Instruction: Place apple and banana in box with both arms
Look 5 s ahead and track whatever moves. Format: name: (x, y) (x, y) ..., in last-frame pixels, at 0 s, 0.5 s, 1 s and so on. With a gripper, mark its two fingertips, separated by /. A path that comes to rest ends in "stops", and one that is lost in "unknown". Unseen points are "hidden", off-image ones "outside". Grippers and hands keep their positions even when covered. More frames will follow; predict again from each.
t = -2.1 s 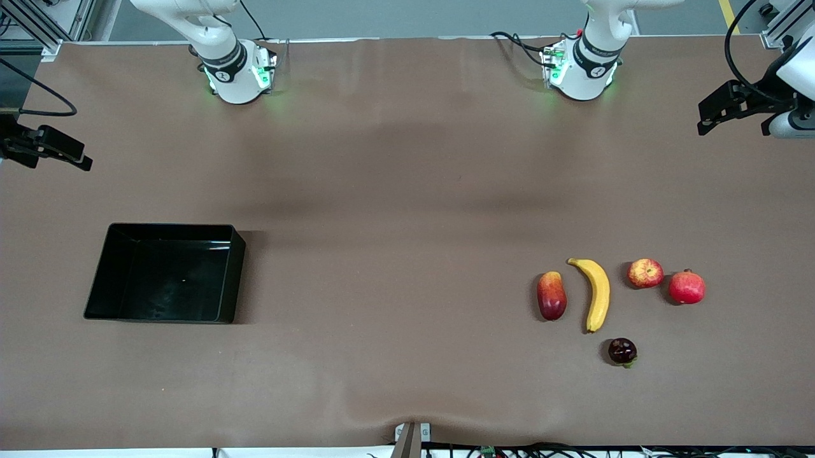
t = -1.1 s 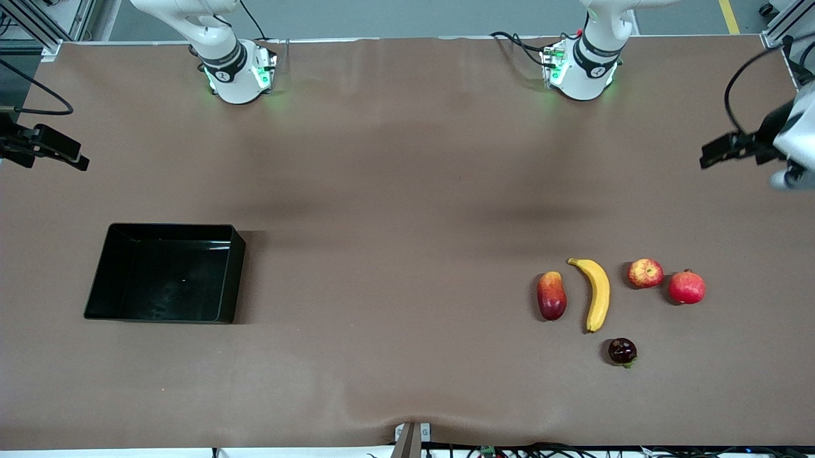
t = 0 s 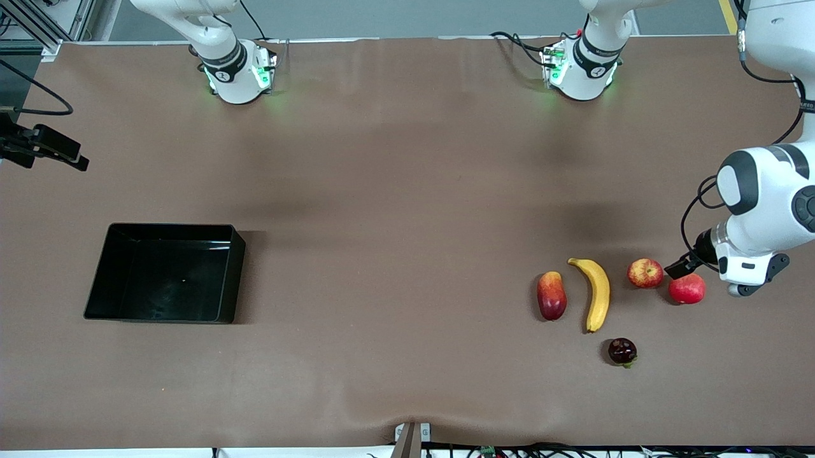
black box: (166, 272) (166, 272) (166, 272) (166, 272) (166, 272) (166, 272) (166, 272) (166, 272) (166, 272) (174, 272) (207, 277)
red-yellow apple: (646, 272) (646, 272) (646, 272) (648, 271) (649, 268) (643, 264) (639, 261) (642, 258) (646, 256) stops
robot's left gripper: (670, 271)/(696, 250) (656, 286)/(682, 265) (642, 287)/(668, 268) (640, 286)/(660, 271) (646, 283)/(667, 268) (634, 279)/(657, 265) (632, 276)/(656, 262) (637, 273)/(662, 259) (641, 271)/(666, 257) stops
robot's right gripper: (34, 163)/(84, 166) (34, 163)/(84, 166) (34, 163)/(84, 166) (34, 163)/(84, 166) (35, 164)/(85, 166) (48, 193)/(94, 198) (45, 226)/(83, 236) (75, 266)/(111, 268) (105, 276)/(130, 275) (124, 278)/(125, 278) (152, 292)/(153, 291)

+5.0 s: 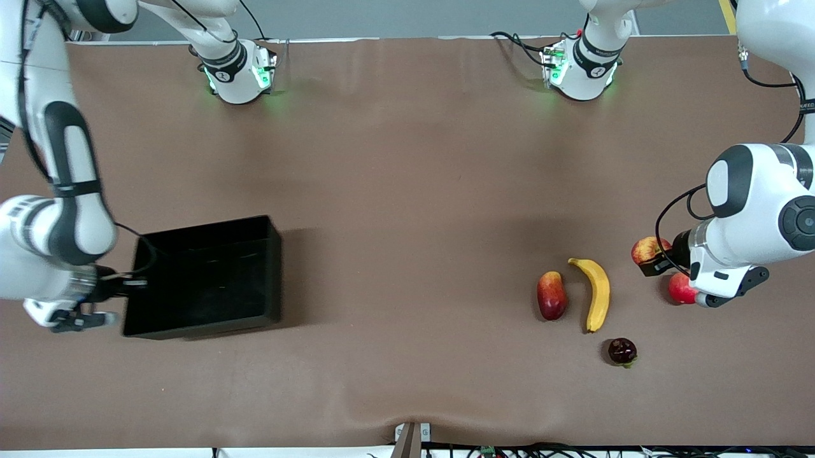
black box: (204, 277) (301, 276) (356, 263) (396, 253) (424, 246) stops
red-yellow apple: (649, 252) (648, 249) (639, 246) (631, 243) (616, 240) (586, 236) (552, 230) (499, 222) (456, 229) hidden (456, 240)
robot's left gripper: (644, 267)/(669, 252) (641, 265)/(667, 251) (631, 261)/(658, 247) (627, 258)/(655, 245) (611, 256)/(640, 244) (575, 252)/(603, 239) (549, 246)/(578, 234) (488, 236)/(515, 224) (444, 243)/(468, 230) (443, 249)/(466, 238) (442, 258)/(473, 245)
robot's right gripper: (149, 291)/(150, 291) (244, 293)/(245, 292) (336, 256)/(338, 256) (360, 240)/(361, 240) (359, 238)/(372, 240) (322, 247)/(358, 253) (193, 245)/(233, 248) (68, 183)/(114, 184) (53, 164)/(101, 167) (51, 159)/(100, 163) (41, 159)/(92, 162)

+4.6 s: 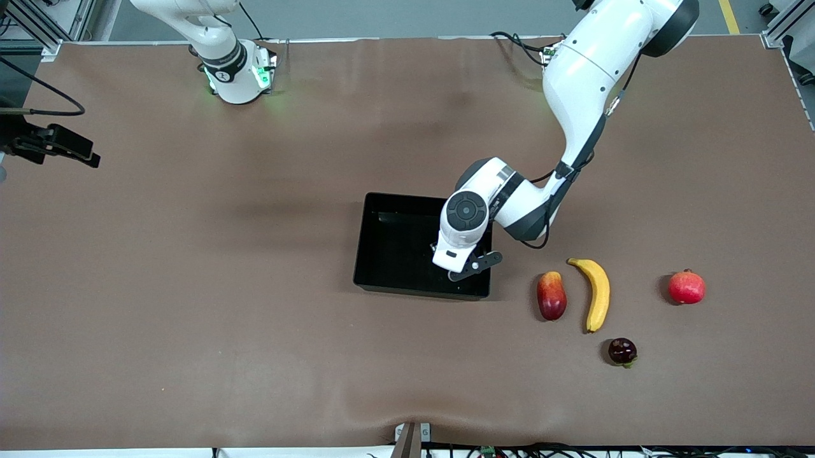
yellow banana: (596, 291) (596, 291) (596, 291) (596, 291) (596, 291) (583, 278) (568, 263) (553, 247) (462, 232) (420, 235) (413, 238)
robot's left gripper: (445, 250)/(468, 240) (445, 263)/(477, 249) (539, 268)/(578, 252) (599, 286)/(634, 276) (598, 291)/(631, 287) (587, 288)/(609, 285) (596, 281)/(610, 280) (560, 243)/(577, 241) (458, 226)/(473, 221) (414, 230)/(428, 223) (407, 237)/(419, 231)

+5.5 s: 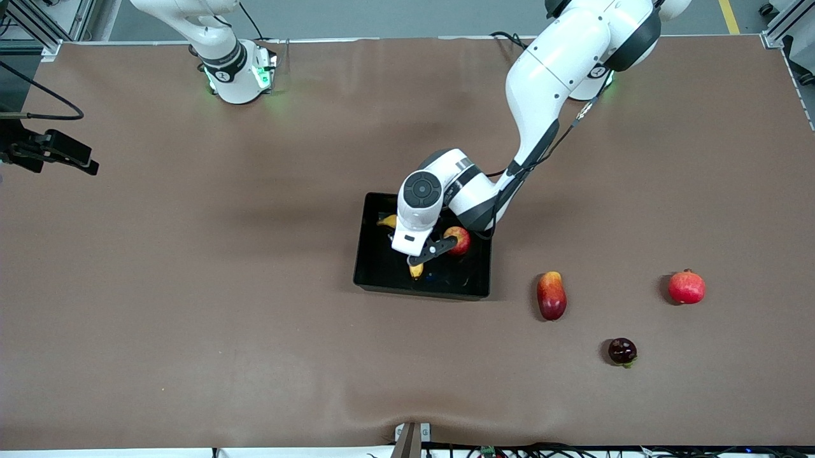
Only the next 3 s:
robot's left gripper: (402, 242)/(423, 232) (430, 266)/(462, 246) (550, 254)/(593, 235) (664, 204)/(719, 190) (689, 171)/(746, 161) (701, 151)/(759, 143) (700, 150)/(759, 144)

